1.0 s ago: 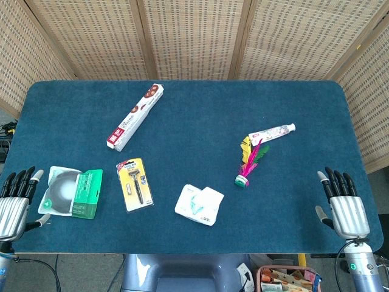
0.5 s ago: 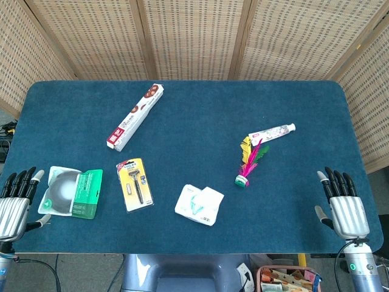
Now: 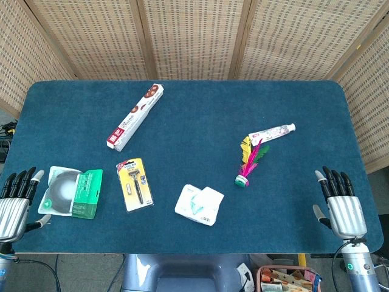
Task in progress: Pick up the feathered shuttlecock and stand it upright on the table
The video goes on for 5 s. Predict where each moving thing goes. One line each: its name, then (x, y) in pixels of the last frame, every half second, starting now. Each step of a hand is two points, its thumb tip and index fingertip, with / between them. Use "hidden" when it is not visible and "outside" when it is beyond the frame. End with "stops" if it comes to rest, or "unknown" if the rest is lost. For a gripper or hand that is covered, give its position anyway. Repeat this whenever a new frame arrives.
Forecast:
right robot hand: (314, 206)/(316, 171) (308, 187)/(310, 161) (285, 165)/(287, 144) (263, 153)/(262, 133) (260, 153)/(257, 134) (261, 153)/(257, 135) (259, 155)/(257, 139) (260, 156)/(257, 142) (259, 158)/(257, 145) (257, 156)/(254, 145) (258, 154)/(255, 144)

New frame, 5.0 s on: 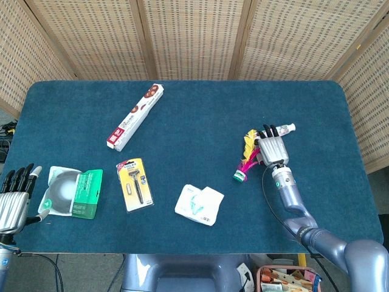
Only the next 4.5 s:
colorful feathered shuttlecock: (249, 156) (258, 136) (270, 134) (276, 137) (288, 138) (295, 141) (294, 148) (293, 153) (292, 156) (292, 156)
left robot hand: (49, 210)/(41, 167) (50, 210)/(43, 167) (52, 212)/(46, 169) (53, 213)/(46, 169) (53, 213)/(47, 170) (55, 213)/(49, 170) (55, 214)/(49, 170) stops
right robot hand: (258, 154)/(255, 144) (267, 138)/(266, 128) (280, 139)/(279, 130) (286, 143)/(284, 133) (296, 144)/(295, 134) (303, 146)/(303, 137) (304, 150)/(304, 136) (307, 151)/(307, 131) (315, 150)/(318, 128) (306, 169)/(316, 141)

